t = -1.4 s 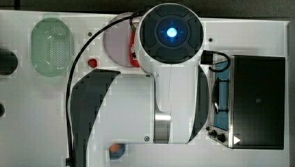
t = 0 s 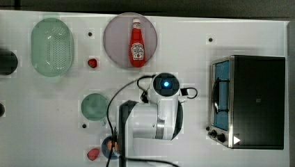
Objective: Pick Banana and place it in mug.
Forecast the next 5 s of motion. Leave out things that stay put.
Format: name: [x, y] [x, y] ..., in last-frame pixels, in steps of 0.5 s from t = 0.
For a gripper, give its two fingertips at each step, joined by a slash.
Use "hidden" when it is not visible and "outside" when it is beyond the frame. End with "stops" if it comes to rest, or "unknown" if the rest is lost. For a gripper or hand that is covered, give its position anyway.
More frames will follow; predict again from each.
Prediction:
peeled yellow banana: hidden hidden hidden hidden [154, 85] [135, 80] [102, 86] [98, 97] hidden hidden [94, 103]
gripper: [166, 113]/[149, 103] [166, 101]/[147, 97] [166, 103]/[148, 100] [161, 102]/[153, 100] [161, 96]/[152, 95] [146, 98]/[134, 96] [109, 103]/[97, 101] [96, 114]/[87, 110] [97, 117]/[82, 110] [99, 116]/[80, 106] [122, 103]/[104, 89]

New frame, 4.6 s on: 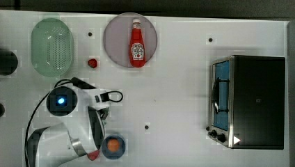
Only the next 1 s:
gripper: [101, 112]/[82, 102] [134, 99]/[116, 82] [189, 103]/[171, 75]

